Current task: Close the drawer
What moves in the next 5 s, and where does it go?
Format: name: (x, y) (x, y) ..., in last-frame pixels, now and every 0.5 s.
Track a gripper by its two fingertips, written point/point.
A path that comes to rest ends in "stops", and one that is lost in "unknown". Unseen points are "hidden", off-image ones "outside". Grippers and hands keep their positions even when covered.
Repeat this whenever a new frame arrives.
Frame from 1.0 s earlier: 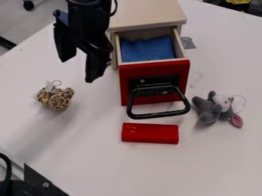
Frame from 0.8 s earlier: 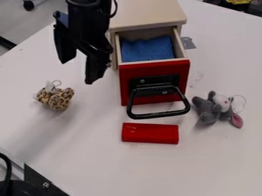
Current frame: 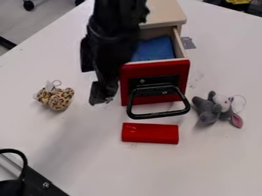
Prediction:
red wooden drawer with black handle: (152, 70) (152, 70) (152, 70) (152, 70) (152, 70) (152, 70) (152, 70) (151, 66) (149, 60) (147, 55) (146, 52)
black robot gripper: (94, 103)/(86, 71) (97, 116)/(100, 83) (102, 131)/(110, 95) (115, 128)/(122, 94) (128, 126)/(134, 93) (143, 127)/(148, 94) (160, 130)/(163, 97) (164, 117)/(167, 86) (164, 98)/(166, 71) (153, 87)/(153, 62) (144, 80)/(144, 56)

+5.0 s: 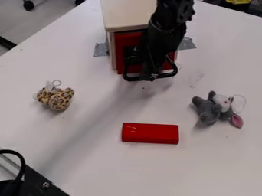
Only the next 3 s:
black robot gripper: (144, 80)/(144, 56) (141, 78)/(140, 55) (137, 72)/(135, 47) (129, 71)/(122, 46) (117, 81)/(106, 55) (106, 90)/(89, 64) (99, 96)/(79, 70)

